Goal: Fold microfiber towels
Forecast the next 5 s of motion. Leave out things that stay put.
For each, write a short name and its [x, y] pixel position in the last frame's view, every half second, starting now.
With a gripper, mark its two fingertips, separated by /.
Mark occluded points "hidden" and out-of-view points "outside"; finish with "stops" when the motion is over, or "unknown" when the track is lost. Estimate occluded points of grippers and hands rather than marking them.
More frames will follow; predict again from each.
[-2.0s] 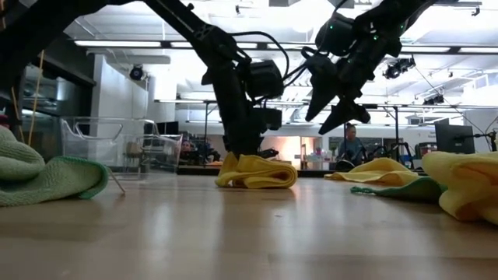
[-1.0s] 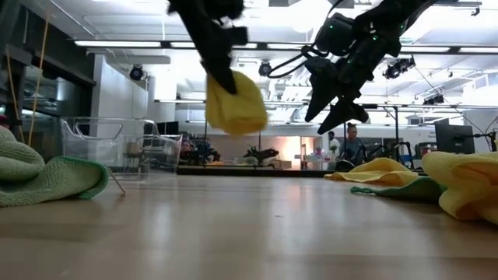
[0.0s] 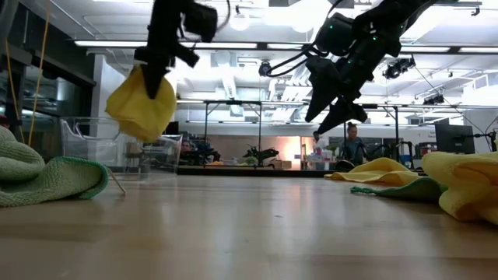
folded yellow towel: [142, 105] [145, 133] [169, 140] [164, 134] [160, 138] [154, 156] [153, 162] stops
clear plastic bin: [121, 148] [122, 148] [142, 148] stops
robot's left gripper: [151, 99]/[150, 99] [157, 125]/[157, 125] [181, 131]/[181, 131] [170, 123]/[170, 123] [165, 126]/[165, 126] [159, 156]/[159, 156] [162, 165]/[161, 166] [163, 151]/[161, 156] [169, 137]/[171, 138] [146, 163]/[146, 163] [146, 171]/[146, 171]

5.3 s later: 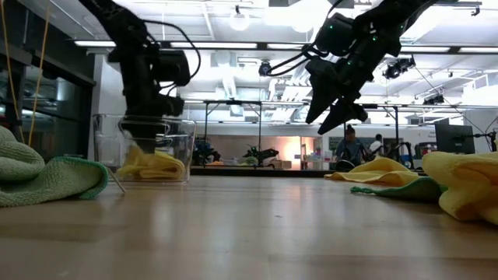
robot's left gripper: [152, 158]/[152, 158] [171, 125]/[171, 125] [128, 131]/[128, 131] [100, 130]/[100, 130] [105, 125]/[105, 125] [184, 79]/[184, 79] [213, 34]/[213, 34] [211, 44]/[212, 40] [211, 47]/[213, 34] [214, 42]/[215, 28] [240, 68]/[244, 56]
robot's right gripper: [308, 123]/[319, 133] [308, 123]/[319, 133] [308, 123]/[319, 133] [308, 123]/[319, 133] [308, 123]/[319, 133] [298, 115]/[308, 126] [282, 93]/[290, 108] [347, 120]/[360, 126] [388, 157]/[405, 157] [393, 178]/[407, 174] [355, 158]/[356, 158]

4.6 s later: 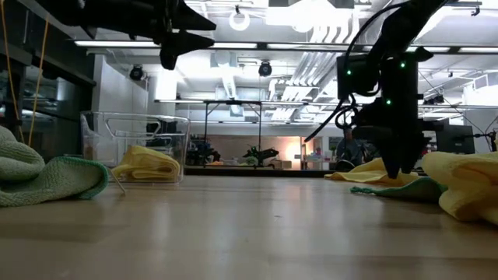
folded yellow towel: [146, 164] [146, 164] [144, 164] [134, 164] [128, 163] stops
clear plastic bin: [135, 148] [135, 148] [132, 147] [116, 147] [107, 148] stops
yellow microfiber towel: [376, 173] [375, 173] [374, 173] [374, 173] [374, 173] [373, 174] [362, 170] [339, 152] [346, 142] [357, 143] [355, 142]
robot's left gripper: [216, 43]/[217, 29] [242, 88]/[247, 78] [232, 142]/[236, 140] [183, 160]/[183, 163] [200, 127]/[202, 127] [243, 91]/[247, 86] [242, 92]/[245, 88] [242, 92]/[245, 89] [254, 95]/[257, 92] [276, 158]/[279, 160] [282, 171]/[278, 180]
robot's right gripper: [393, 178]/[404, 176] [348, 147]/[348, 147] [343, 125]/[343, 125] [352, 131]/[352, 131] [365, 150]/[369, 152] [377, 177]/[389, 176] [371, 183]/[372, 183] [315, 102]/[315, 102] [364, 88]/[364, 88] [373, 92]/[373, 92] [370, 91]/[370, 91]

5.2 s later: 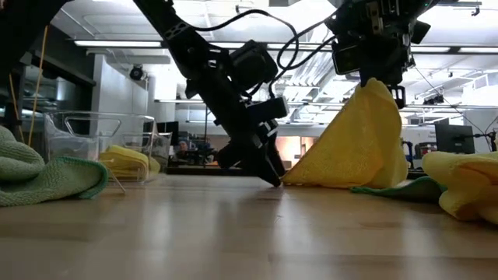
yellow microfiber towel: [354, 142] [363, 131] [348, 131] [327, 139] [302, 153] [278, 166] [278, 166] [278, 166] [278, 166] [278, 166] [274, 158]
robot's left gripper: [283, 176]/[279, 186] [286, 177]/[285, 185] [271, 177]/[271, 178] [241, 125]/[241, 125] [240, 133]/[240, 133] [237, 142]/[237, 142] stops
robot's right gripper: [366, 88]/[366, 88] [387, 64]/[387, 64] [380, 68]/[380, 68] [334, 82]/[334, 82] [339, 131]/[339, 131] [324, 138]/[334, 142] [315, 146]/[326, 152] [315, 166]/[325, 168] [315, 174]/[325, 176] [334, 166]/[344, 165] [324, 176]/[335, 178]

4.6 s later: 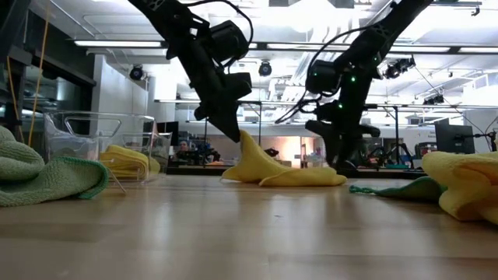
yellow microfiber towel: [279, 166] [273, 156] [268, 146] [263, 135] [276, 125] [282, 123] [280, 136] [277, 149] [279, 156] [281, 164] [281, 167]
robot's left gripper: [238, 141]/[238, 141] [238, 141]/[238, 141] [238, 140]/[238, 140] [222, 96]/[222, 96] [228, 59]/[228, 59] [222, 72]/[222, 72] [218, 79]/[218, 79] [196, 125]/[196, 125] [197, 130]/[197, 130] [203, 148]/[203, 148] [213, 152]/[213, 152]
robot's right gripper: [328, 164]/[338, 164] [325, 179]/[336, 181] [325, 175]/[326, 175] [318, 103]/[318, 103] [317, 76]/[317, 76] [319, 67]/[319, 67] [323, 89]/[323, 89] [349, 123]/[349, 123] [353, 134]/[353, 134] [342, 147]/[342, 147] [337, 165]/[337, 165]

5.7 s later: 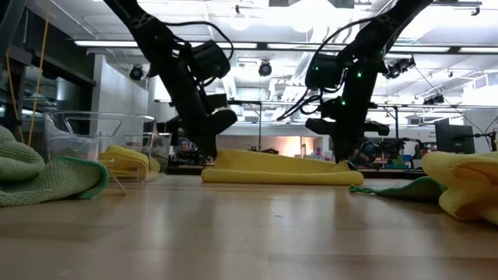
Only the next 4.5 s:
robot's left gripper: [215, 156]/[215, 156] [213, 156]/[214, 157] [209, 146]/[213, 149] [223, 131]/[228, 129] [226, 135]/[223, 136] [213, 174]/[208, 178] [208, 177]/[203, 181] [207, 179]/[206, 179] [203, 180]/[203, 180] [185, 170]/[185, 170]
robot's right gripper: [339, 164]/[339, 164] [338, 163]/[338, 163] [333, 160]/[345, 159] [344, 149]/[356, 153] [340, 124]/[344, 133] [342, 131]/[344, 135] [349, 156]/[346, 157] [362, 186]/[353, 181] [361, 187]/[361, 187] [373, 162]/[373, 162]

